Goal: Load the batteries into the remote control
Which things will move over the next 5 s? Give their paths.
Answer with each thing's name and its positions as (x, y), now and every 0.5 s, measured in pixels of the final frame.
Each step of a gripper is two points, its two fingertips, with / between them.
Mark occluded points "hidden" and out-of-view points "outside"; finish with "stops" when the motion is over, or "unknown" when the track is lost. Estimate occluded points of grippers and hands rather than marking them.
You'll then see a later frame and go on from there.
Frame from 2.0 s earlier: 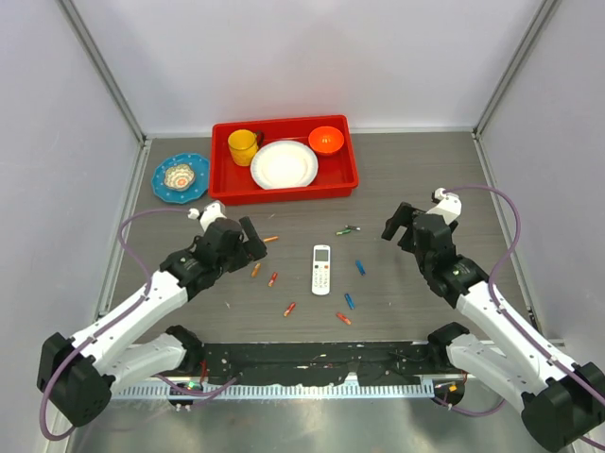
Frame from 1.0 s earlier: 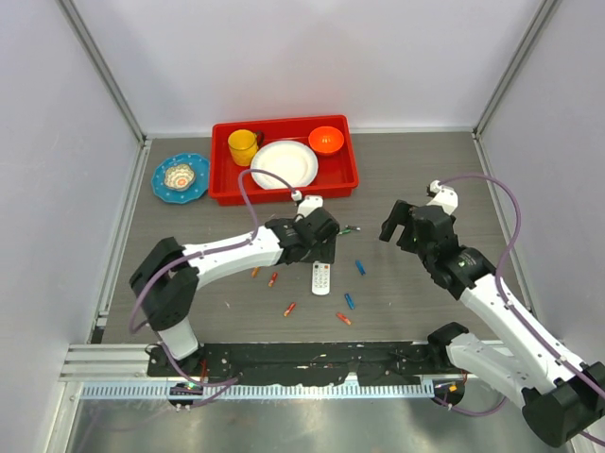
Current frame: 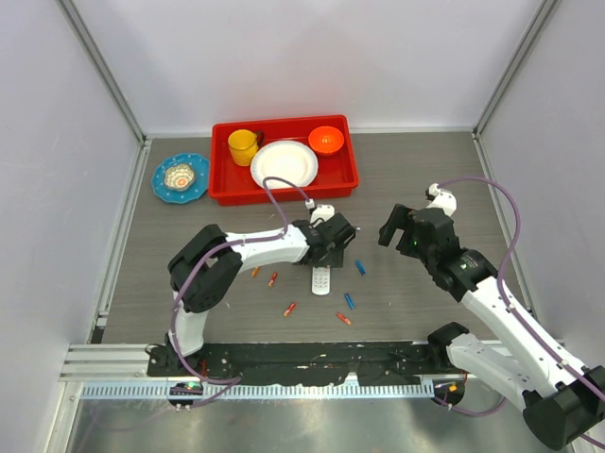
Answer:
white remote control: (321, 270) (318, 268) (309, 257) (290, 245) (294, 244) (298, 243) (304, 245) (306, 244) (306, 245) (308, 245) (318, 239)
robot's left gripper: (305, 261)/(334, 262) (311, 261)/(330, 262) (307, 259)/(324, 259) (287, 229)/(297, 230) (292, 229)/(296, 232) (297, 224)/(298, 227) (307, 231)/(307, 231) (308, 227)/(308, 228) (308, 227)/(307, 228) (308, 226)/(306, 228) (277, 201)/(292, 200)
robot's right gripper: (382, 230)/(415, 240) (382, 233)/(415, 242) (381, 234)/(413, 243) (342, 232)/(362, 236) (316, 261)/(326, 256) (303, 271)/(312, 259) (299, 265)/(306, 254) (298, 266)/(305, 259) (299, 266)/(301, 261) (301, 271)/(303, 266) (313, 258)/(325, 249)

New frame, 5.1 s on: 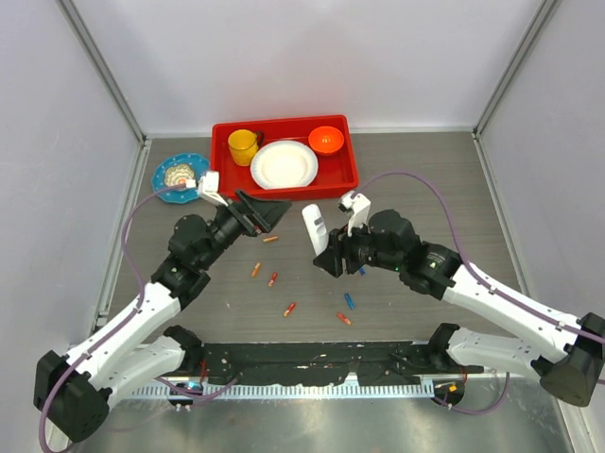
white remote control: (320, 238) (323, 245) (322, 245) (322, 245) (321, 245) (321, 245) (317, 243) (301, 241) (281, 243) (288, 245) (293, 253)
white battery cover: (325, 255) hidden hidden hidden hidden hidden hidden (310, 255) (292, 257) (297, 257) (299, 265)
robot's left gripper: (274, 205)/(291, 202) (293, 232)/(315, 232) (306, 235)/(326, 234) (317, 233)/(330, 233) (320, 232)/(334, 232) (323, 236)/(330, 236) (324, 236)/(330, 236) (298, 221)/(303, 221) (281, 232)/(286, 233) (283, 233)/(290, 233) (294, 247)/(301, 248)
robot's right gripper: (316, 261)/(329, 251) (324, 269)/(339, 258) (322, 269)/(338, 259) (320, 269)/(336, 259) (320, 269)/(335, 259) (320, 269)/(335, 259) (318, 270)/(337, 258) (315, 266)/(340, 252) (317, 262)/(331, 262) (319, 260)/(337, 260) (321, 258)/(331, 260)

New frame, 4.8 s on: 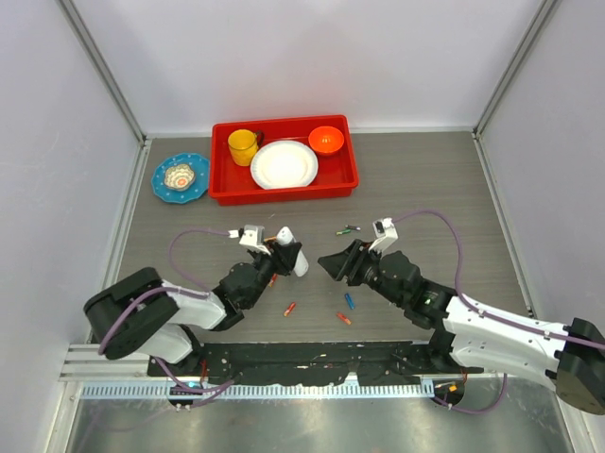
robot's right gripper: (320, 259)/(331, 260) (317, 264)/(324, 267) (307, 269)/(313, 273) (305, 272)/(310, 277) stops

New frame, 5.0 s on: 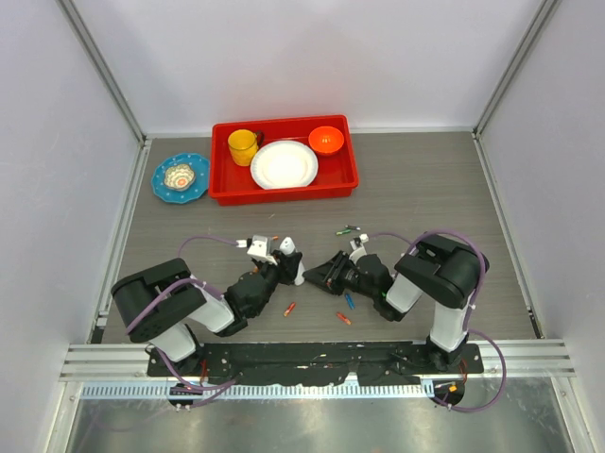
white remote control: (293, 261) (294, 261) (295, 262) (295, 262) (294, 263) (293, 265) (293, 265) (292, 264) (284, 241) (276, 247) (269, 259)
white battery cover: (300, 274) (301, 274) (301, 274) (302, 273) (302, 273) (303, 273) (306, 278) (323, 289) (328, 291) stops
robot's left gripper: (294, 251)/(301, 253) (295, 252)/(302, 253) (295, 252)/(302, 254) (295, 252)/(302, 254) (294, 254)/(301, 255) (294, 255)/(300, 256) (295, 255)/(301, 257) (294, 255)/(300, 256) (283, 242)/(289, 242) (275, 233)/(279, 233) (277, 250)/(277, 250)
robot's right gripper: (303, 274)/(306, 277) (304, 275)/(307, 278) (305, 275)/(307, 278) (307, 276)/(309, 279) (308, 276)/(310, 278) (309, 274)/(312, 277) (307, 271)/(313, 276) (309, 271)/(316, 276) (330, 232)/(344, 233) (360, 250)/(379, 250) (356, 253)/(373, 252)

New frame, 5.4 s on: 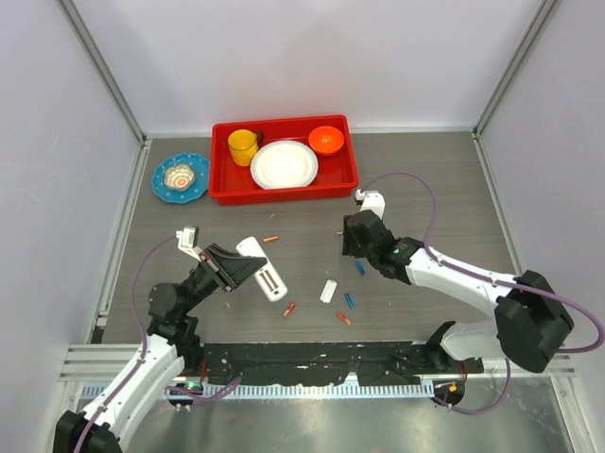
robot's right gripper: (346, 241)/(363, 240) (347, 232)/(363, 232) (348, 230)/(361, 230) (337, 236)/(355, 235) (333, 237)/(352, 234) (334, 237)/(353, 233) (334, 235)/(352, 231) (335, 234)/(350, 231) (341, 237)/(356, 238) (345, 238)/(358, 248) (337, 240)/(349, 251)

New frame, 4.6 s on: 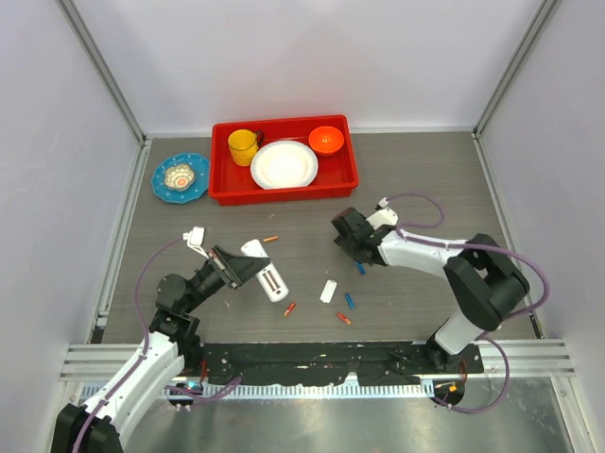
white remote control: (265, 271) (265, 270) (265, 270) (265, 272) (267, 274) (268, 274) (268, 274) (268, 272) (278, 265) (294, 255) (308, 246)
robot's left gripper: (268, 258)/(268, 258) (267, 258)/(268, 257) (267, 258)/(268, 257) (268, 260)/(269, 259) (270, 262)/(271, 261) (270, 262)/(271, 261) (270, 262)/(271, 261) (270, 261)/(271, 260) (272, 255)/(273, 253) (293, 232)/(294, 230) (312, 235)/(313, 235)
robot's right gripper: (343, 240)/(355, 251) (335, 240)/(347, 250) (330, 239)/(348, 251) (332, 234)/(344, 231) (334, 250)/(347, 242) (337, 249)/(347, 244) (336, 249)/(341, 247) (335, 250)/(341, 247) (339, 249)/(341, 249) (344, 244)/(346, 244) (341, 262)/(342, 261)

